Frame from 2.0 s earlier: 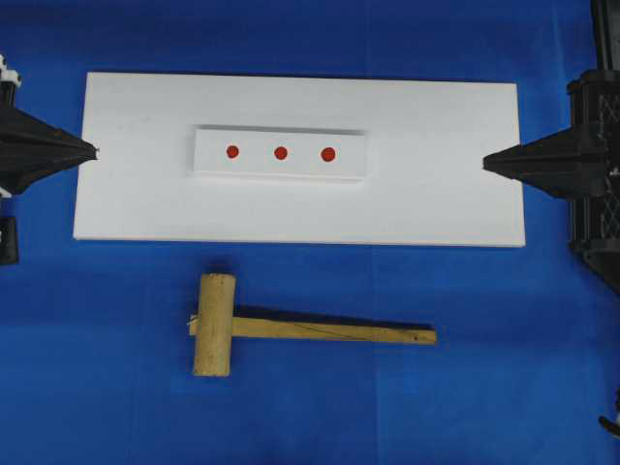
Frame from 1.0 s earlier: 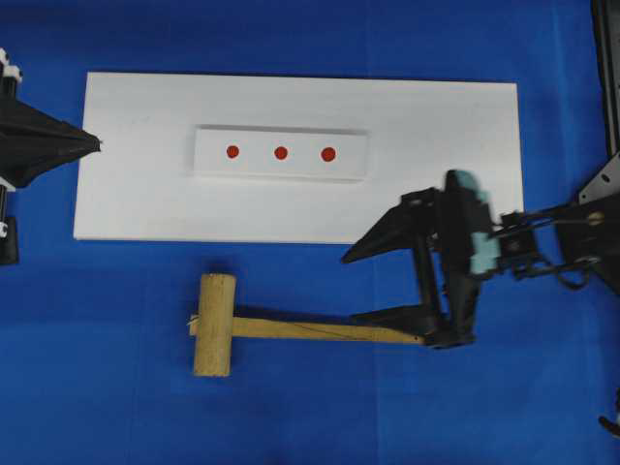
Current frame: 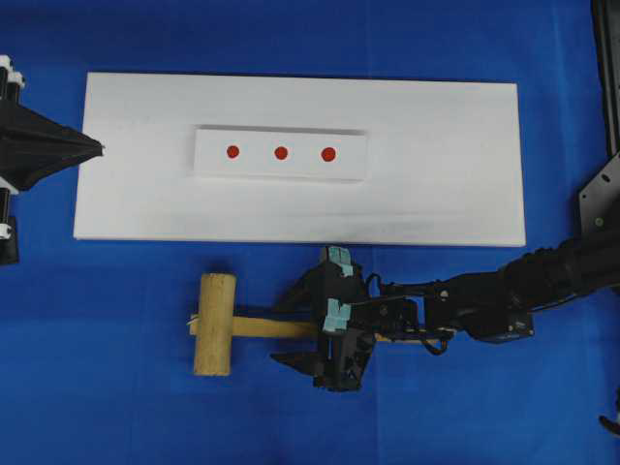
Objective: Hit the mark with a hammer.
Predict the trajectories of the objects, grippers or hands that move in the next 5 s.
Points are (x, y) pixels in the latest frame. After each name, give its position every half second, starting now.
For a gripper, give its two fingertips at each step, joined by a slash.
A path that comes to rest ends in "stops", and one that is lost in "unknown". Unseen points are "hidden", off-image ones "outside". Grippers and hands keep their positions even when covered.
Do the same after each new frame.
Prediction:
wooden hammer: (271, 328) (274, 327) (289, 315) (298, 296) (296, 234) (289, 176) (274, 156) (272, 145) stops
left gripper: (103, 145)/(103, 153) (103, 144)/(103, 151) (103, 143)/(103, 150) (103, 143)/(103, 151) (103, 145)/(103, 153) (104, 146)/(104, 154) (104, 146)/(104, 154) (101, 144)/(101, 152) (102, 129)/(99, 160) (121, 106)/(117, 161) (180, 94)/(183, 146)
right gripper: (272, 308)/(270, 356) (275, 312)/(273, 340) (288, 304)/(288, 327) (297, 284)/(299, 310) (294, 223)/(295, 247) (287, 165)/(287, 188) (273, 141)/(278, 167) (269, 129)/(278, 157) stops

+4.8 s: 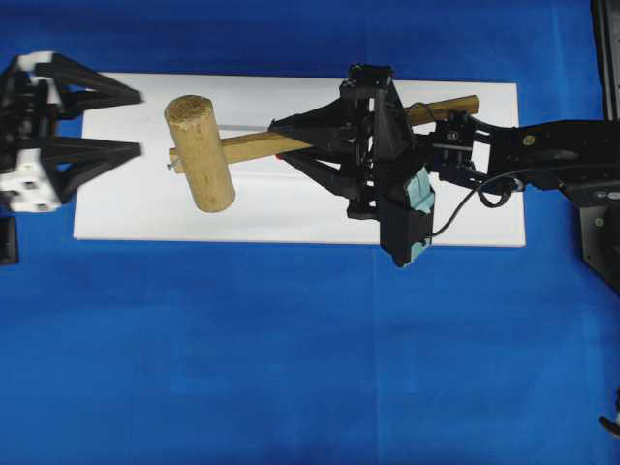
wooden hammer: (271, 143) (271, 143) (271, 144) (271, 145) (267, 146) (262, 151) (261, 161) (259, 163) (257, 160) (256, 158) (287, 143)
left gripper: (142, 97)/(141, 149) (203, 97)/(207, 146) (220, 102)/(224, 145) (221, 107)/(225, 143) (219, 112)/(223, 148) (215, 122)/(217, 165) (215, 134)/(214, 178) (213, 136)/(213, 181) (211, 133)/(210, 179) (207, 131)/(207, 177) (179, 129)/(178, 184)
right gripper: (268, 127)/(278, 156) (268, 127)/(278, 156) (269, 125)/(277, 158) (269, 123)/(275, 160) (277, 124)/(283, 173) (291, 126)/(294, 185) (283, 128)/(284, 185) (274, 134)/(275, 181) (271, 141)/(270, 174) (269, 147)/(267, 167) (302, 135)/(299, 155)

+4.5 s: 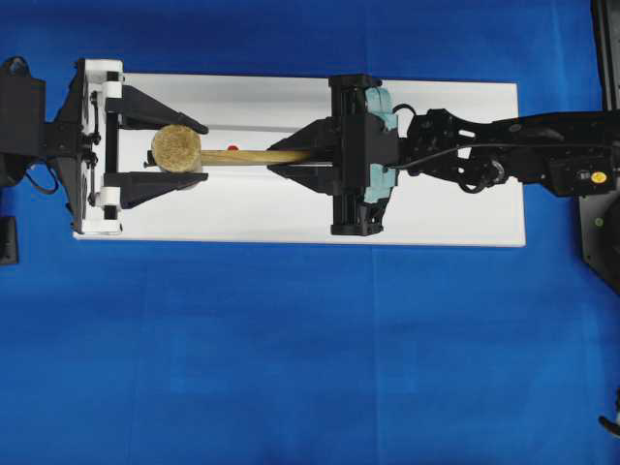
wooden hammer: (255, 158) (286, 144) (317, 130) (325, 121) (301, 118) (293, 123) (291, 138) (318, 129) (350, 126) (344, 148) (361, 144)
left gripper: (208, 131)/(208, 176) (180, 129)/(179, 183) (152, 128)/(150, 190) (134, 127)/(133, 195) stops
right gripper: (268, 147)/(266, 168) (301, 135)/(298, 155) (333, 123)/(329, 142) (343, 117)/(338, 134) (322, 114)/(316, 132) (314, 119)/(308, 136) (308, 135)/(302, 151) (335, 126)/(329, 142) (366, 122)/(358, 140) (359, 145)/(351, 161) (376, 141)/(368, 158)

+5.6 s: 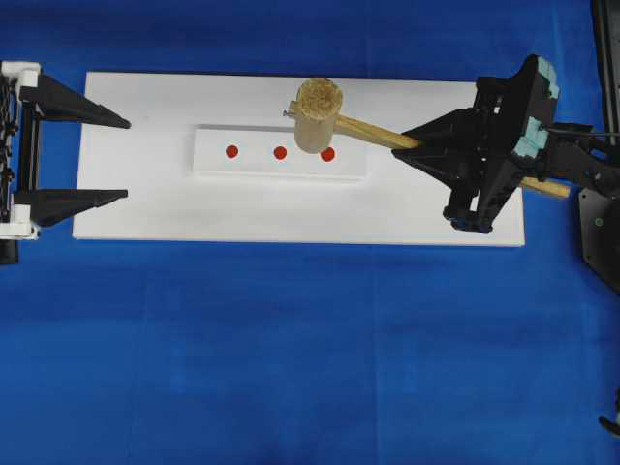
wooden hammer: (387, 139) (383, 150) (387, 145) (380, 142) (319, 153) (296, 161) (283, 167) stops
left gripper: (131, 125)/(128, 193) (131, 125)/(128, 194) (130, 126)/(128, 193) (130, 125)/(128, 192) (133, 123)/(131, 191) (147, 123)/(147, 188) (180, 122)/(181, 185) (231, 121)/(234, 181) (239, 127)/(241, 179) (239, 132)/(240, 173) (236, 131)/(238, 172)
right gripper: (401, 133)/(391, 152) (399, 148)/(391, 164) (402, 141)/(394, 158) (394, 137)/(386, 155) (338, 148)/(331, 166) (315, 155)/(309, 174) (301, 160)/(295, 179) (301, 161)/(295, 179) (301, 161)/(295, 180) (301, 161)/(294, 180) (310, 156)/(303, 194)

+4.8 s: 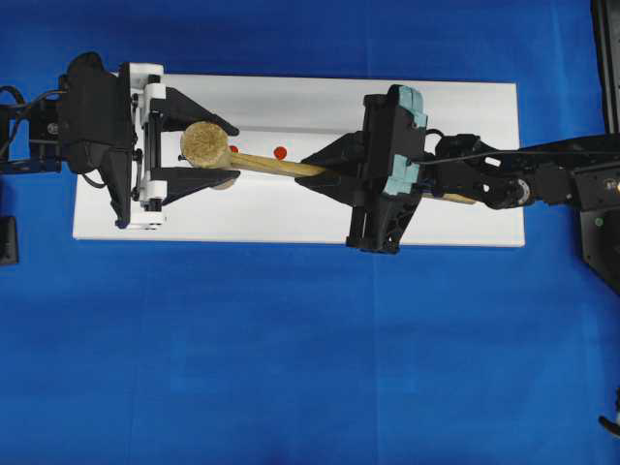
wooden hammer: (283, 168) (277, 168) (271, 169) (269, 179) (266, 190) (267, 187) (283, 185) (324, 179) (333, 175) (331, 194) (307, 284)
left gripper: (239, 132)/(240, 173) (230, 133)/(234, 169) (220, 142)/(230, 163) (218, 156)/(229, 171) (216, 169)/(228, 180) (218, 165)/(229, 176) (213, 161)/(223, 173) (165, 145)/(171, 180) (152, 129)/(154, 186) (152, 117)/(154, 175) (152, 116)/(154, 174)
right gripper: (301, 161)/(294, 179) (319, 151)/(314, 208) (321, 144)/(319, 203) (300, 144)/(303, 201) (280, 145)/(288, 199) (281, 167)/(289, 195) (299, 171)/(305, 195) (341, 164)/(343, 188) (353, 161)/(352, 187) (354, 183)/(350, 206) (337, 271)/(336, 299)

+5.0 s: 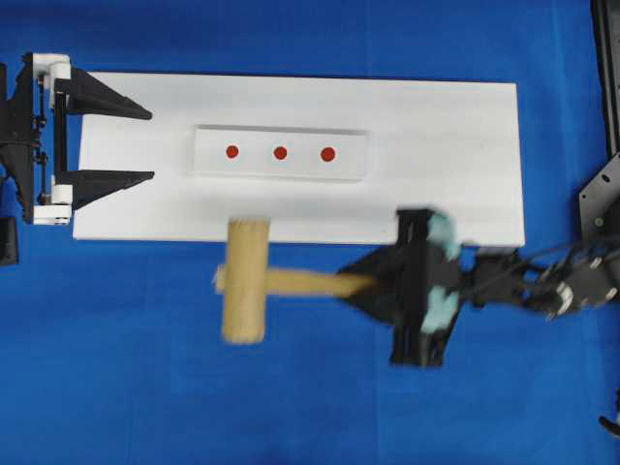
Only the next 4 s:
wooden hammer: (308, 283) (273, 317) (261, 321) (261, 323) stops
left gripper: (152, 116)/(154, 174) (152, 116)/(154, 174) (152, 116)/(154, 174) (151, 115)/(154, 173) (151, 115)/(153, 172) (150, 114)/(153, 171) (149, 114)/(152, 171) (142, 110)/(145, 169) (118, 119)/(119, 179)
right gripper: (338, 270)/(337, 297) (296, 306)/(296, 329) (284, 310)/(283, 333) (283, 308)/(282, 335) (282, 306)/(282, 338) (291, 295)/(289, 341) (318, 263)/(320, 321) (392, 174)/(392, 238) (457, 143)/(454, 206)

